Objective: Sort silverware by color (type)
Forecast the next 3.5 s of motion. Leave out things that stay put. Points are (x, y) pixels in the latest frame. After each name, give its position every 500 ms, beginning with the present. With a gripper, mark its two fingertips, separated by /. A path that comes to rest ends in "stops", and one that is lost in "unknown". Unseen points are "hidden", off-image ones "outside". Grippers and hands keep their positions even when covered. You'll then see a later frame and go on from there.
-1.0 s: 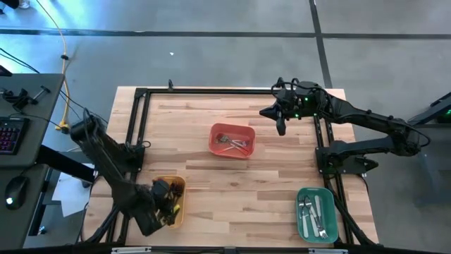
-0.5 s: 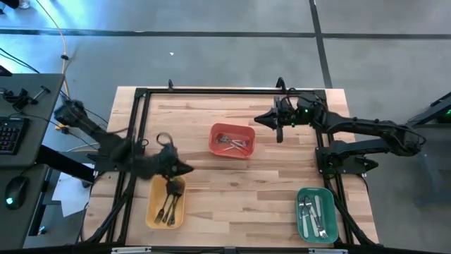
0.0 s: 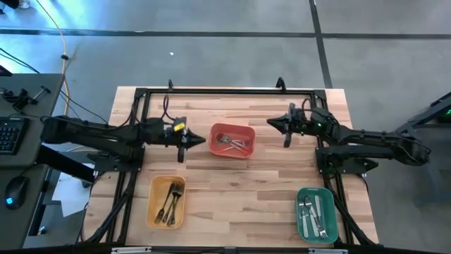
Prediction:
robot's left gripper: (206, 141)/(206, 141) (193, 131)/(193, 131) (182, 134)/(182, 134) (177, 131)/(177, 131) stops
robot's right gripper: (266, 121)/(266, 121) (282, 126)/(282, 126) (287, 125)/(287, 125) stops

